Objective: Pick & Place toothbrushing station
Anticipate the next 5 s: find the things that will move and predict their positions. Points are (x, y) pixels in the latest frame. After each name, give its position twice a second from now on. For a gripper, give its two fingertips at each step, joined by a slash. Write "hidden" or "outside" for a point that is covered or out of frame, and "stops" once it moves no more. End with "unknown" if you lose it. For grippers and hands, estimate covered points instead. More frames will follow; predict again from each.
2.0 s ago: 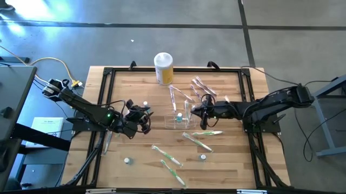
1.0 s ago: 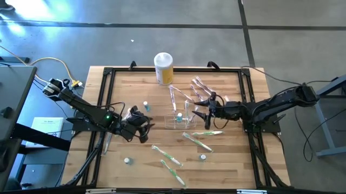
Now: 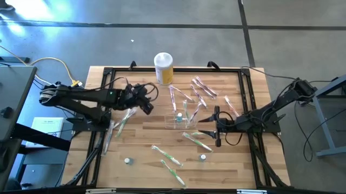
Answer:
robot's left gripper: (147, 93)/(151, 97) (144, 92)/(149, 97) (143, 94)/(148, 100) (141, 94)/(147, 99) (140, 96)/(147, 100) (143, 98)/(150, 102) (143, 100)/(150, 103) (142, 101)/(149, 104) (144, 102)/(151, 106) stops

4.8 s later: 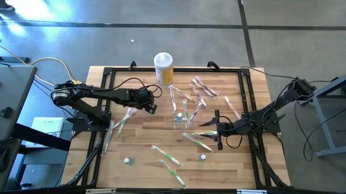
robot's left gripper: (145, 103)/(150, 105) (146, 105)/(149, 106) (148, 108)/(151, 110) (165, 116)/(166, 119) (179, 120)/(179, 123) (182, 120)/(181, 123) (182, 118)/(181, 121) (182, 119)/(181, 122) stops

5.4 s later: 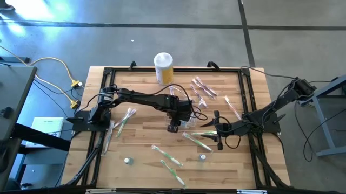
robot's left gripper: (181, 119)/(180, 123) (181, 119)/(180, 123) (181, 118)/(180, 122) (178, 118)/(178, 123) (175, 116)/(174, 121) (163, 117)/(163, 122) (156, 130)/(155, 135) (153, 134)/(152, 139) (153, 131)/(152, 137) (153, 135)/(152, 140) (165, 140)/(164, 145)
robot's right gripper: (200, 135)/(200, 127) (200, 135)/(200, 127) (200, 135)/(200, 127) (200, 135)/(200, 127) (200, 135)/(200, 127) (200, 135)/(200, 127) (201, 140)/(200, 132) (207, 149)/(205, 141) (208, 158)/(206, 150) (203, 158)/(203, 151) (204, 162)/(204, 154)

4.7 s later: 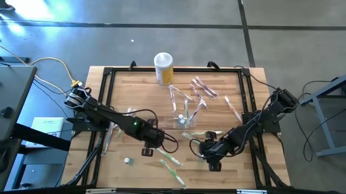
small teal bottle with white cap: (202, 158) (202, 158) (202, 158) hidden hidden hidden hidden hidden (195, 153) stops
robot's left gripper: (158, 137)/(157, 142) (165, 140)/(164, 145) (166, 140)/(166, 145) (167, 140)/(166, 145) (167, 140)/(166, 145) (168, 141)/(167, 146) (176, 147)/(175, 152) (180, 143)/(179, 148) (181, 142)/(180, 147) (182, 143)/(181, 149) (183, 140)/(181, 150)
robot's right gripper: (203, 159)/(203, 152) (204, 160)/(204, 152) (204, 160)/(203, 153) (204, 159)/(203, 152) (203, 158)/(203, 154) (203, 158)/(203, 154) (202, 157)/(202, 154) (201, 156)/(200, 152) (199, 155)/(199, 151) (197, 153)/(196, 150) (195, 153)/(195, 150)

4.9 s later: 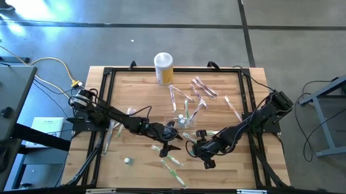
small teal bottle with white cap: (193, 153) (189, 149) (185, 143) (185, 142) (184, 141) (183, 141) (183, 141) (183, 142) (185, 144) (186, 147) (187, 148)
robot's left gripper: (183, 140)/(181, 150) (184, 140)/(182, 150) (184, 140)/(182, 150) (185, 138)/(183, 148) (185, 138)/(183, 147) (184, 140)/(183, 144) (184, 141)/(183, 143) (185, 141)/(185, 143) (187, 143)/(186, 145) (186, 144)/(186, 146) (187, 140)/(186, 150)
robot's right gripper: (196, 154)/(195, 150) (191, 150)/(191, 146) (186, 144)/(186, 140) (186, 142)/(185, 138) (186, 142)/(185, 138) (186, 143)/(185, 140) (188, 142)/(187, 134) (189, 146)/(190, 135) (182, 149)/(182, 138) (181, 150)/(181, 145) (182, 148)/(182, 145)

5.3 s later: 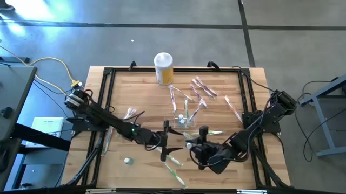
small teal bottle with white cap: (190, 146) (190, 152) stops
robot's left gripper: (184, 135)/(183, 148) (182, 144)/(179, 154) (186, 151)/(181, 159) (185, 150)/(180, 158) (187, 152)/(182, 159) (186, 159)/(181, 166) (189, 153)/(183, 160) (191, 150)/(186, 157) (191, 150)/(186, 157) (189, 152)/(187, 155) (189, 153)/(187, 155)
robot's right gripper: (186, 145)/(186, 141) (189, 156)/(188, 152) stops

